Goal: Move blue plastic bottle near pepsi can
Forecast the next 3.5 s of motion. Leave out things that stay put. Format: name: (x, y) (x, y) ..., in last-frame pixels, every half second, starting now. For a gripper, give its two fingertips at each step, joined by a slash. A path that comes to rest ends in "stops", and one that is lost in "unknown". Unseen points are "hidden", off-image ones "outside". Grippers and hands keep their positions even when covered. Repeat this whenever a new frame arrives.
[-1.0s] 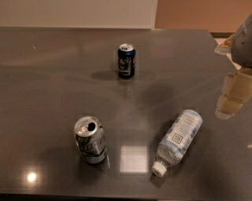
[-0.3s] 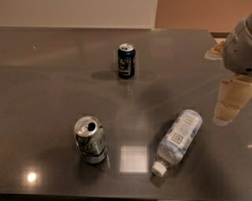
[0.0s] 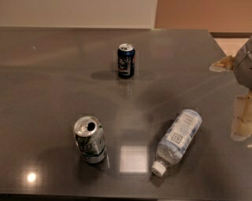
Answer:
robot gripper: (211, 69)/(238, 139) (215, 78)/(250, 150) (217, 82)/(250, 151) (218, 85)/(250, 152) (210, 85)/(250, 150) (199, 87)/(250, 148) (185, 89)/(245, 146) (176, 91)/(242, 144)

